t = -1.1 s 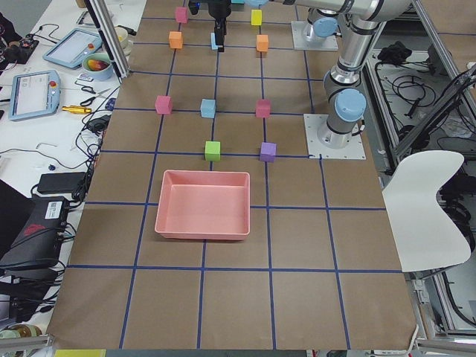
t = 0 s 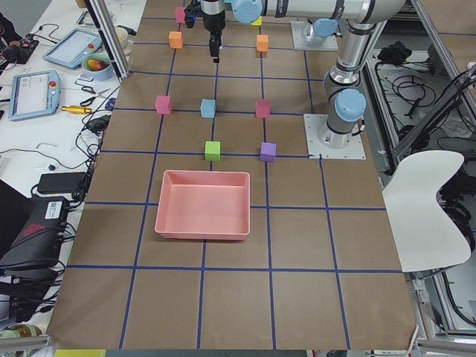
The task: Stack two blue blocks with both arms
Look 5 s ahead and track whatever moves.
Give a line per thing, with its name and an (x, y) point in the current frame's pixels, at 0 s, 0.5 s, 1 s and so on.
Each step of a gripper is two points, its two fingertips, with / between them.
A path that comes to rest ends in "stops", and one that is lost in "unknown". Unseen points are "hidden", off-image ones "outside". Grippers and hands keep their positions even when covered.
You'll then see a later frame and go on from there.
light blue block: (208, 109) (208, 109) (208, 109) (208, 109) (208, 108) (207, 108) (205, 107) (203, 105) (200, 102) (196, 96) (193, 90)
light blue block: (216, 41) (216, 41) (216, 41) (216, 41) (216, 41) (216, 41) hidden hidden hidden hidden (203, 70)
left gripper: (216, 62)/(216, 52) (211, 81)/(211, 71) (206, 100)/(206, 89) (205, 111)/(205, 100) (207, 113)/(208, 103) (207, 112)/(208, 103) (205, 111)/(206, 102) (203, 109)/(203, 101) (200, 105)/(200, 97) (196, 100)/(197, 92) (193, 95)/(194, 86)
right gripper: outside outside (213, 30)/(213, 21) (214, 35)/(214, 27) (216, 44)/(216, 36) (216, 44)/(216, 37) (210, 45)/(210, 38) (203, 46)/(204, 40) (201, 53)/(202, 46) (202, 63)/(203, 56) (202, 72)/(203, 65)

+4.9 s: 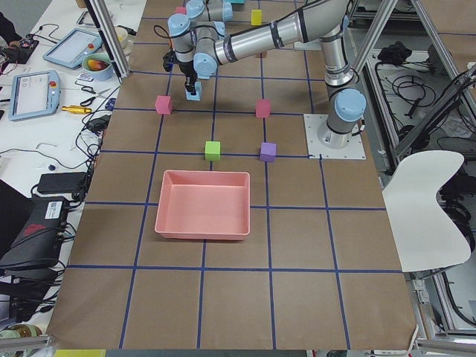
light blue block: (193, 91) (194, 85) (194, 80) (197, 72) (199, 65) stops
left gripper: (193, 95)/(194, 87) (194, 89)/(195, 82) (194, 83)/(195, 76) (197, 76)/(197, 68) (199, 68)/(200, 61) (201, 64)/(202, 56) (202, 65)/(202, 57) (198, 63)/(199, 54) (194, 61)/(195, 51) (196, 59)/(197, 48) (206, 57)/(206, 46)
right gripper: (202, 73)/(203, 65) (200, 67)/(201, 59) (199, 61)/(199, 52) (198, 50)/(198, 41) (197, 39)/(198, 30) (196, 31)/(197, 23) outside outside outside outside outside

